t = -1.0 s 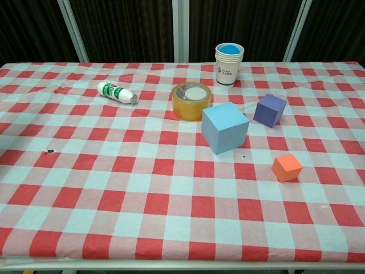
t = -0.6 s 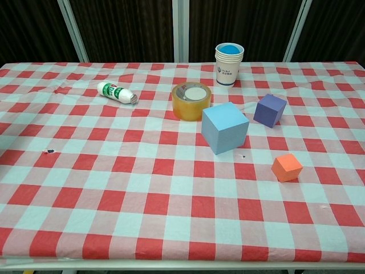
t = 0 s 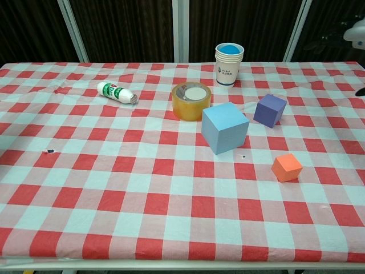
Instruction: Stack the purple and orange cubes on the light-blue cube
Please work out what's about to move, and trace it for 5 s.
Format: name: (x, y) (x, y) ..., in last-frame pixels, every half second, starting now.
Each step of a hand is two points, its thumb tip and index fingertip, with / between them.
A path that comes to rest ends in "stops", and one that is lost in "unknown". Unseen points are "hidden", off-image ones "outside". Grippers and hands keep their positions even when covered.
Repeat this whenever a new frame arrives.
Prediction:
purple cube: (270, 111) (270, 111) (270, 111) (270, 108) (270, 91) (270, 71) (269, 77) (245, 95) (233, 103) stops
five-fingered robot hand: (356, 94)/(305, 48) (306, 110)/(270, 84) (286, 116)/(255, 95) (280, 115)/(260, 99) (278, 99)/(260, 81) (276, 79)/(258, 58) (270, 84)/(259, 61) (244, 102)/(235, 79) (232, 110)/(224, 88) (229, 112)/(221, 90) (234, 107)/(220, 84)

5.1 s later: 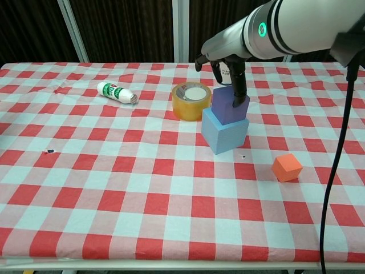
orange cube: (287, 167) (287, 167) (287, 167) (287, 167) (287, 167) (287, 167) (287, 167) (289, 161) (292, 107) (260, 69) (233, 79)
five-fingered robot hand: (235, 106)/(220, 82) (280, 48)/(255, 20) (334, 46)/(305, 14) (360, 131)/(334, 102) (337, 172)/(310, 143) (307, 175)/(285, 147) (295, 178)/(279, 154) (294, 169)/(287, 148) (299, 114)/(291, 92) (266, 74)/(256, 55) (238, 83)/(230, 66)

